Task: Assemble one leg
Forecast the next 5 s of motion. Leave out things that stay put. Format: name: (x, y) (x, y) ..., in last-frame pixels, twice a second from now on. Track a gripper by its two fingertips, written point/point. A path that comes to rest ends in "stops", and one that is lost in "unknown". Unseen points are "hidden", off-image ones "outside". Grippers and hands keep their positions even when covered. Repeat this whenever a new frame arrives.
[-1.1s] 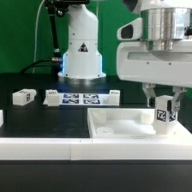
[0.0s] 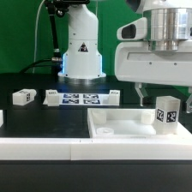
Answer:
white table leg with markers: (167, 116) (167, 116) (167, 115) (166, 115) (166, 115) (166, 115) (164, 116) stops
gripper: (150, 106)/(183, 111) (149, 107)/(186, 108) (150, 108)/(183, 107) (159, 108)/(174, 108) (157, 107)/(174, 108) (160, 107)/(174, 110) (160, 107)/(168, 110) (156, 106)/(170, 112) (149, 107)/(181, 113) (146, 108)/(183, 110) (150, 108)/(180, 109)

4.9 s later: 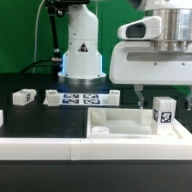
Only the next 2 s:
white table leg with markers: (163, 116) (164, 116) (154, 116) (149, 116) (149, 116)
white square tabletop: (131, 125) (131, 125) (124, 124) (121, 124) (121, 124)
gripper: (147, 108)/(183, 109) (157, 108)/(173, 109) (149, 108)/(165, 110) (139, 106)/(164, 111) (135, 106)/(168, 112)

